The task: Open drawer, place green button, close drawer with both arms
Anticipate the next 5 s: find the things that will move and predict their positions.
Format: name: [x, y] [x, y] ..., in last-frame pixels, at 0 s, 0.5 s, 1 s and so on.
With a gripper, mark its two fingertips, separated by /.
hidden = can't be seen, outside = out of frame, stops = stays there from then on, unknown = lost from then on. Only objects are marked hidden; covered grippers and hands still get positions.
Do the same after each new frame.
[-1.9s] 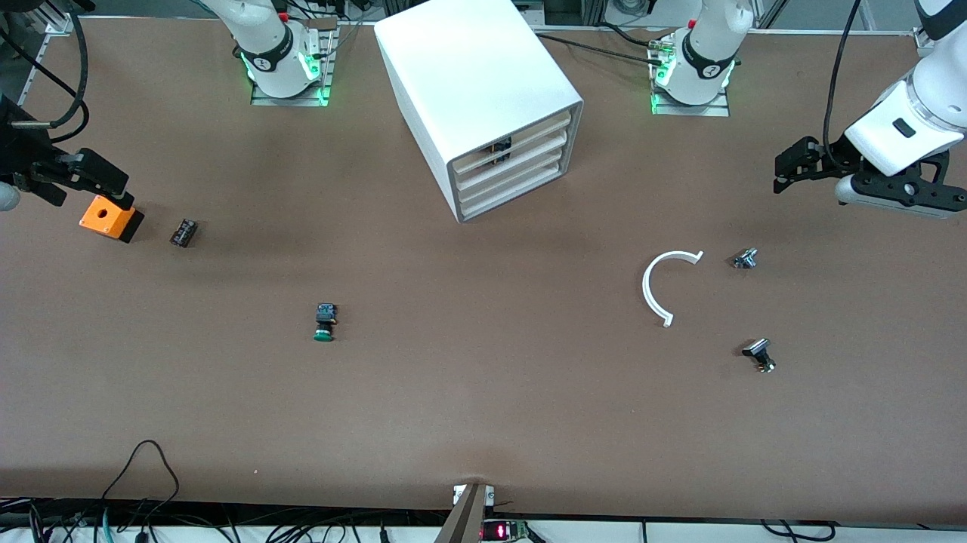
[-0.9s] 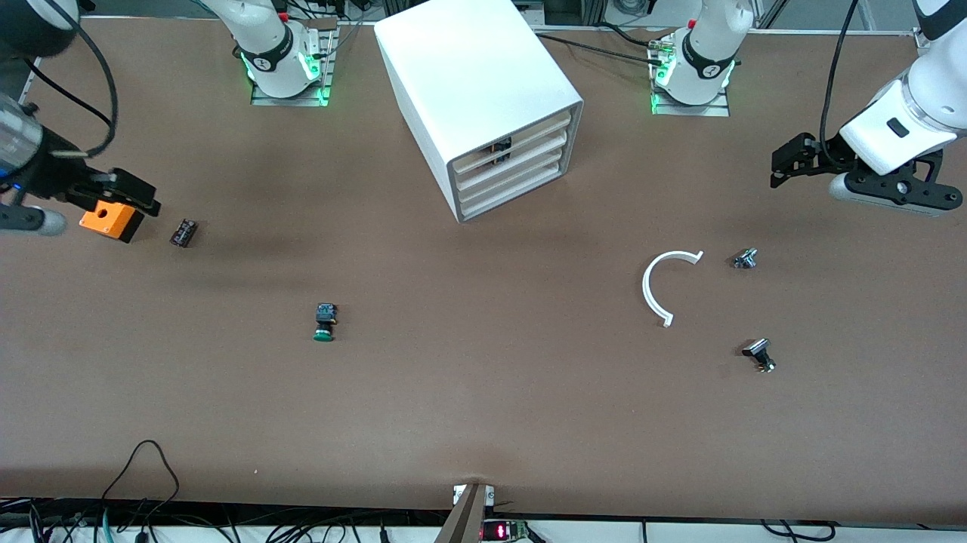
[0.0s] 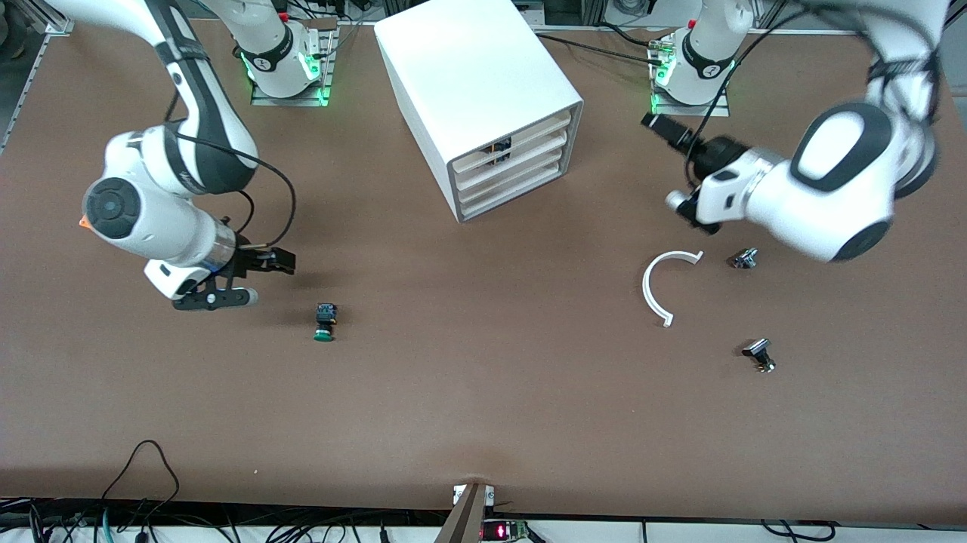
green push button: [325, 321] [325, 321] [325, 321] [325, 321] [325, 321] [322, 321] [319, 321] [332, 317] [397, 293] [469, 256] [518, 231]
white drawer: [497, 164] [497, 164] [497, 164] [497, 164] [497, 164] [497, 164] [504, 171] [515, 185] [528, 206] stops
robot's left gripper: [645, 119]/[672, 141] [588, 167]/[600, 196] [571, 176]/[577, 204] [556, 178]/[558, 198] [538, 168]/[540, 186] [528, 161]/[529, 176] [527, 163]/[527, 167] [552, 199]/[552, 204] [573, 229]/[575, 241] [613, 219]/[627, 247] [652, 230]/[689, 244]
robot's right gripper: [245, 273]/[289, 270] [288, 292]/[327, 287] [310, 303]/[346, 297] [309, 308]/[339, 302] [318, 309]/[333, 306] [318, 306]/[334, 304] [308, 299]/[325, 303] [333, 297]/[349, 306] [408, 272]/[422, 286] [483, 243]/[494, 258] [529, 213]/[539, 227]

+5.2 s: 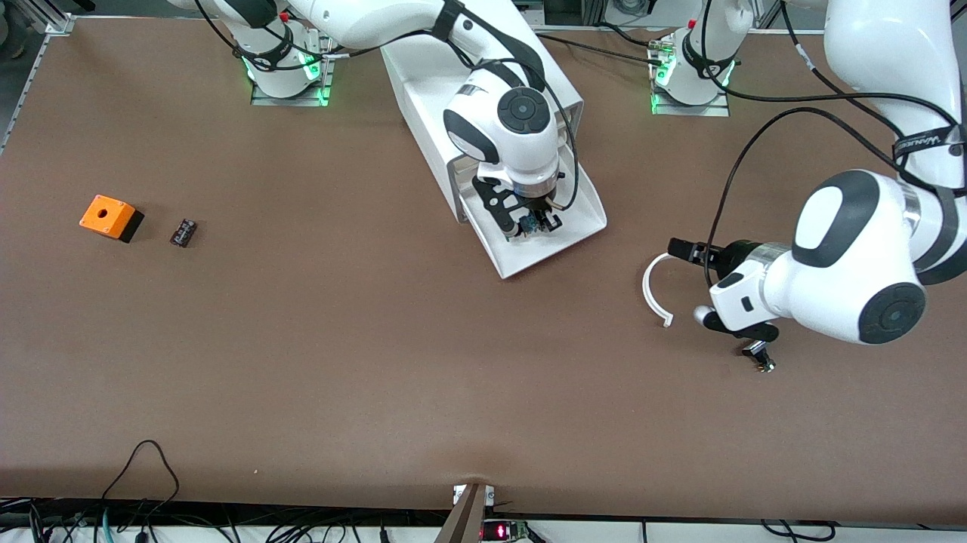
green push button: [533, 223] [541, 228] [538, 232] [533, 235] [533, 235] [527, 224] [511, 196] [503, 181] hidden hidden hidden
white drawer: [530, 210] [530, 210] [530, 210] [530, 210] [530, 210] [524, 200] [508, 177] [499, 166] stops
robot's left gripper: [671, 245]/[715, 256] [679, 271]/[723, 275] [643, 299]/[685, 289] [608, 307]/[646, 294] [556, 279]/[592, 268] [540, 252]/[577, 244] [520, 225]/[556, 220] [511, 195]/[548, 189] [506, 188]/[543, 182] [534, 210]/[574, 206] [625, 243]/[672, 248]
robot's right gripper: [534, 214]/[544, 227] [546, 219]/[554, 232] [541, 215]/[558, 243] [482, 217]/[517, 246] [380, 241]/[427, 262] [267, 251]/[318, 269] [185, 240]/[239, 253] [132, 217]/[185, 228] [90, 176]/[147, 184] stops

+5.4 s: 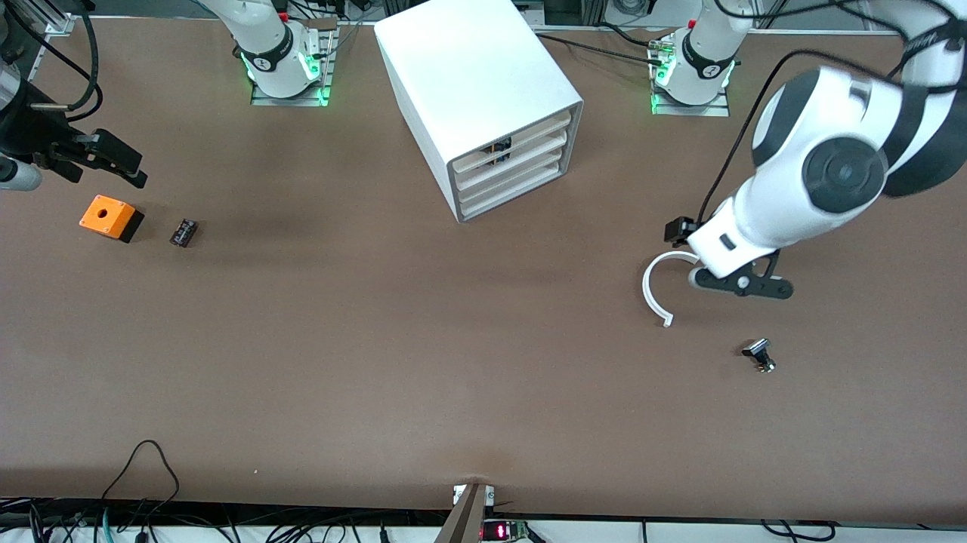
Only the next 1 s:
robot's left gripper: [676, 241]/[729, 249] [768, 205]/[828, 216] [777, 201]/[835, 211]

